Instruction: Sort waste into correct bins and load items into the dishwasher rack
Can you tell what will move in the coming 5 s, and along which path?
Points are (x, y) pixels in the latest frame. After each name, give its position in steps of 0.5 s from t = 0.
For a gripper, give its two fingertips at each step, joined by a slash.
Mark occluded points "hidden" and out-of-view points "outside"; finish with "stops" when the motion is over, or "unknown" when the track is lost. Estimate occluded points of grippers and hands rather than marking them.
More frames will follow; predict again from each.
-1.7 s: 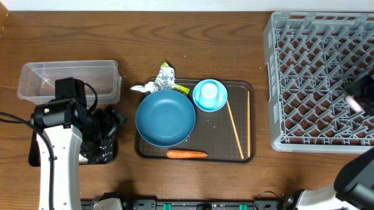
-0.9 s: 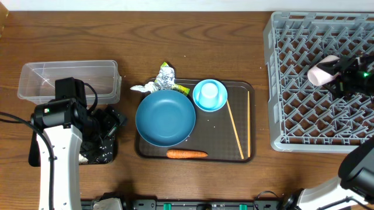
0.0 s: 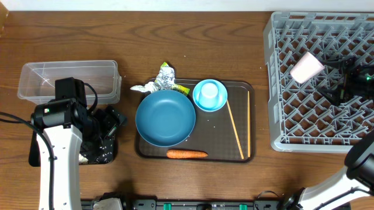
pink cup: (307, 68) (306, 69) (306, 70) (306, 71) (306, 71) (311, 68) (325, 55) (324, 50) (323, 51) (314, 52) (313, 54)
robot's right gripper: (322, 62)/(320, 88) (320, 35)/(348, 50) (303, 54)/(327, 53) (305, 58)/(324, 56) (301, 65)/(314, 64) (307, 67)/(308, 67) (330, 50)/(330, 50) (327, 49)/(327, 49) (328, 52)/(328, 52) (319, 53)/(319, 53) (318, 53)/(318, 53)

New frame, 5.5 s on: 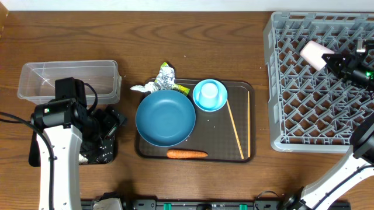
pink cup: (317, 55) (319, 60) (320, 64) (320, 67) stops
light blue cup: (209, 93) (209, 93) (209, 93) (209, 93) (209, 93) (209, 93) hidden hidden (297, 51) (361, 67) (357, 72)
robot's right gripper: (323, 56)/(323, 57) (345, 62)/(348, 68) (369, 46)/outside (267, 48)/(287, 48) (207, 74)/(234, 66) (197, 91)/(222, 82) (202, 95)/(217, 90) (206, 84)/(222, 80) (310, 45)/(331, 50) (363, 59)/outside (360, 62)/outside

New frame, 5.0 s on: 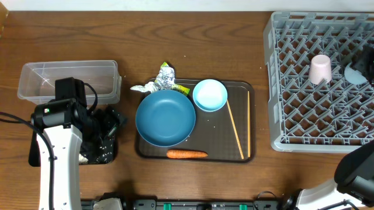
light blue cup: (356, 72) (356, 83) stops
robot's right gripper: (361, 62)/outside (362, 62)/outside (329, 44)/(355, 60) (236, 68)/(262, 68) (207, 98)/(226, 89) (207, 112)/(225, 99) (211, 112)/(229, 100) (202, 121)/(218, 107) (206, 120)/(218, 110) (207, 121)/(218, 111) (211, 118)/(217, 113)

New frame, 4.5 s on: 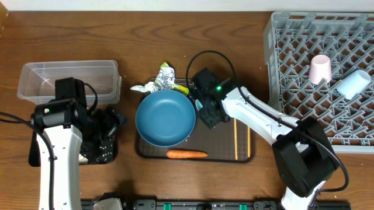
small light blue bowl: (212, 100) (216, 99) (220, 98) (236, 71) (296, 41) (299, 25) (294, 21) (292, 26) (302, 27) (307, 36) (315, 43)
robot's right gripper: (207, 121)/(218, 111) (211, 118)/(217, 113) (213, 111)/(213, 111) (224, 69)/(224, 69) (302, 29)/(302, 29) (298, 14)/(298, 14) (292, 16)/(292, 16) (290, 21)/(290, 21) (301, 25)/(301, 26) (306, 34)/(309, 42) (337, 19)/(354, 39)

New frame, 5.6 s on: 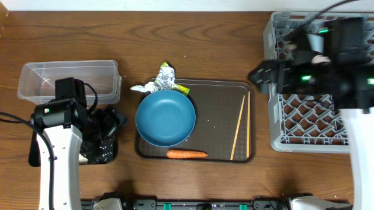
robot's right gripper: (246, 78)/(275, 79) (217, 101)/(245, 97) (212, 98)/(240, 94) (188, 115)/(216, 107) (176, 133)/(202, 123) (208, 122)/(238, 119) (223, 111)/(253, 113) (222, 113)/(250, 115) (219, 114)/(247, 118) (224, 123)/(245, 127) (226, 126)/(242, 129)

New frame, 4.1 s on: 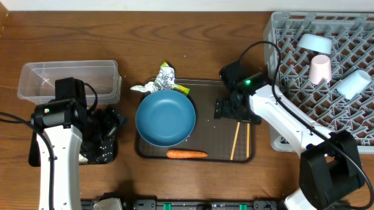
wooden chopstick: (238, 128) (238, 128) (238, 128) (238, 128) (238, 128) (236, 125) (242, 112) (276, 66) (294, 48) (285, 63) (282, 70)
robot's right gripper: (220, 116)/(247, 120) (225, 124)/(244, 127) (226, 127)/(243, 130) (228, 127)/(242, 130) (231, 129)/(242, 131) (236, 130)/(236, 130) (236, 117)/(236, 117) (279, 68)/(279, 68) (294, 51)/(295, 51) (281, 56)/(297, 58) (274, 62)/(297, 65)

